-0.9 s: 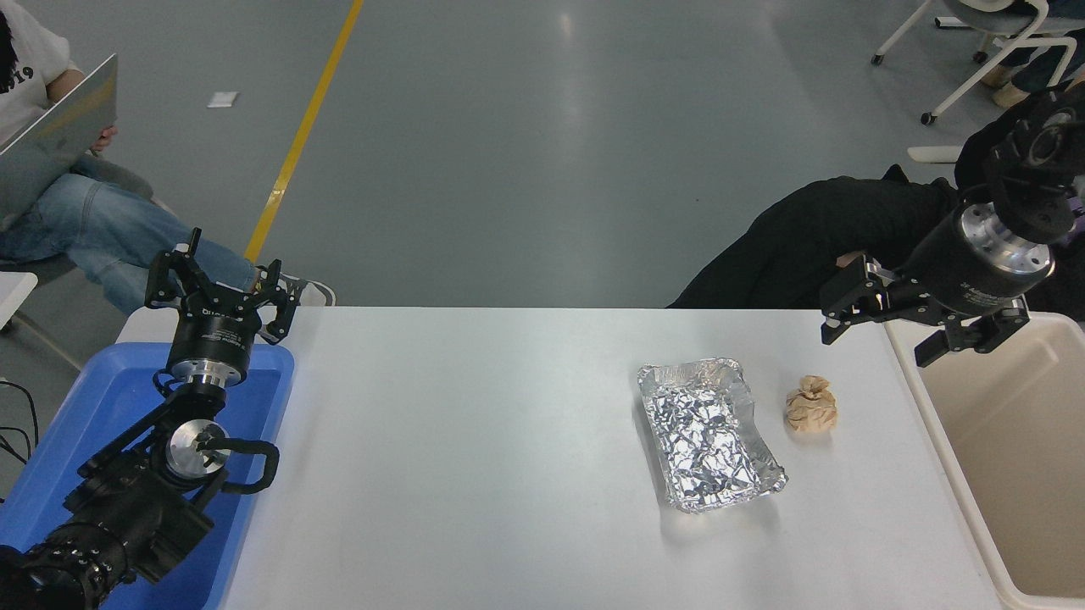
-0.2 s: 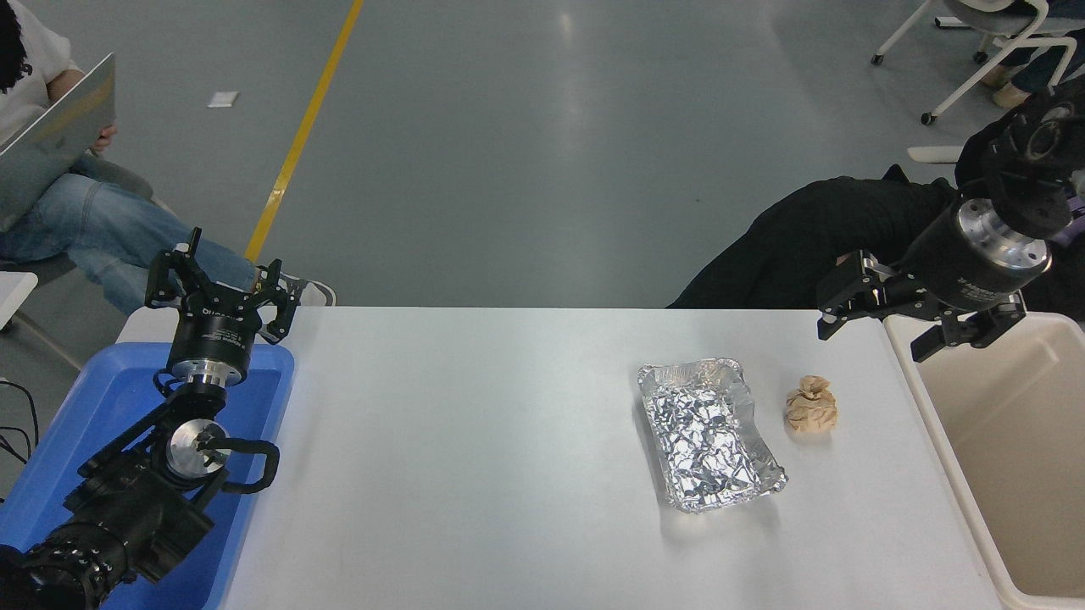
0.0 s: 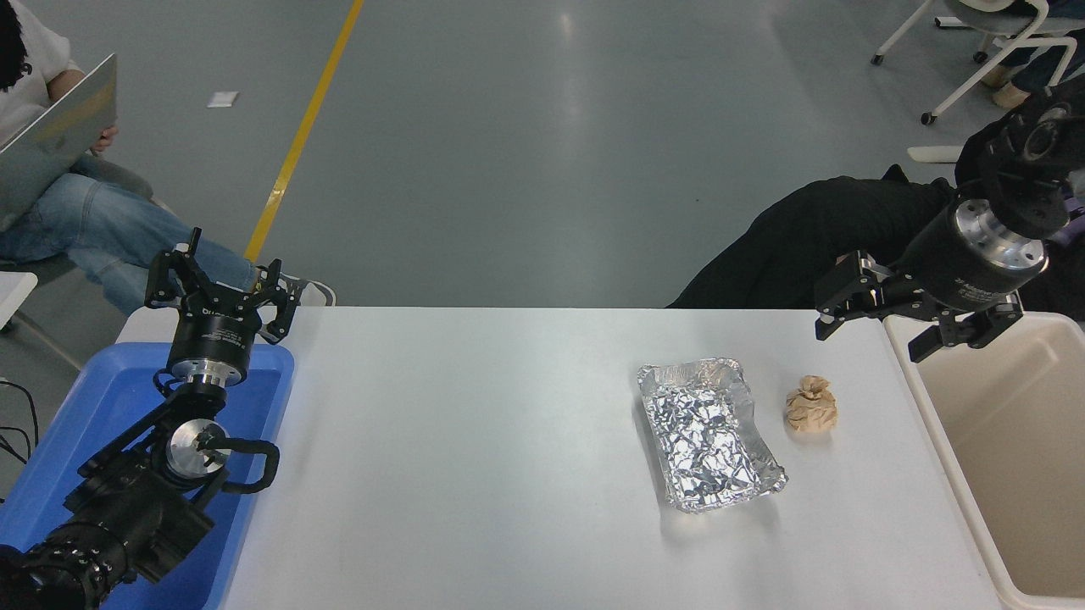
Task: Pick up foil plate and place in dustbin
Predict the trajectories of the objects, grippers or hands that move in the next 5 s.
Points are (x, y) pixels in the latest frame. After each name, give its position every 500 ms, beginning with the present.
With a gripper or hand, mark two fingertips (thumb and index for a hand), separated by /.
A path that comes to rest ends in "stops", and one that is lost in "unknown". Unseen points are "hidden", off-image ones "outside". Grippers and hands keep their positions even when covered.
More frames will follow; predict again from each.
aluminium foil tray: (709, 435) (709, 435) (709, 435) (709, 435) (709, 435) (709, 435) (714, 425) (720, 417) (738, 397) (766, 365) (806, 341)
robot's right gripper: (826, 331)/(913, 352) (817, 334)/(904, 354) (769, 354)/(850, 372) (736, 409)/(805, 401) (716, 437)/(779, 428) (716, 442)/(773, 434) (756, 439)/(756, 439) (762, 433)/(762, 433) (791, 404)/(791, 404) (829, 371)/(829, 371) (845, 348)/(845, 348)

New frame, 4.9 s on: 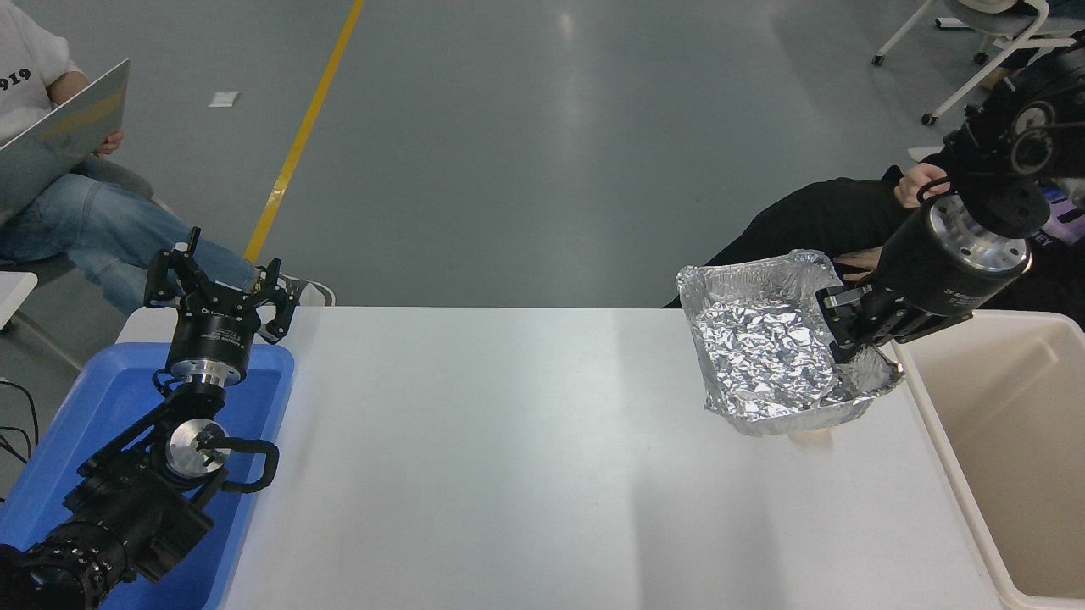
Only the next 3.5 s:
aluminium foil tray: (782, 344) (906, 327) (1017, 334) (1074, 372) (1067, 400) (1055, 417) hidden hidden
hand of person in white shirt: (105, 120)/(122, 134) (106, 119)/(122, 133) (108, 117)/(123, 131) (105, 111)/(105, 125) (96, 105)/(73, 121) stops
left hand of person in black: (922, 191)/(910, 198) (913, 205)/(902, 211) (908, 214)/(898, 219) (911, 216)/(902, 219) (914, 218)/(905, 220) (915, 220)/(905, 221) (910, 220)/(901, 222) (904, 218)/(894, 225)
right hand of person in black: (849, 254)/(834, 261) (886, 237)/(872, 244) (908, 226)/(895, 232) (911, 226)/(898, 230) (909, 230)/(898, 232) (893, 249)/(881, 252) (891, 243)/(875, 242) (903, 226)/(882, 224)
robot's right gripper: (843, 353)/(843, 353) (893, 330)/(893, 330) outside outside outside outside outside outside

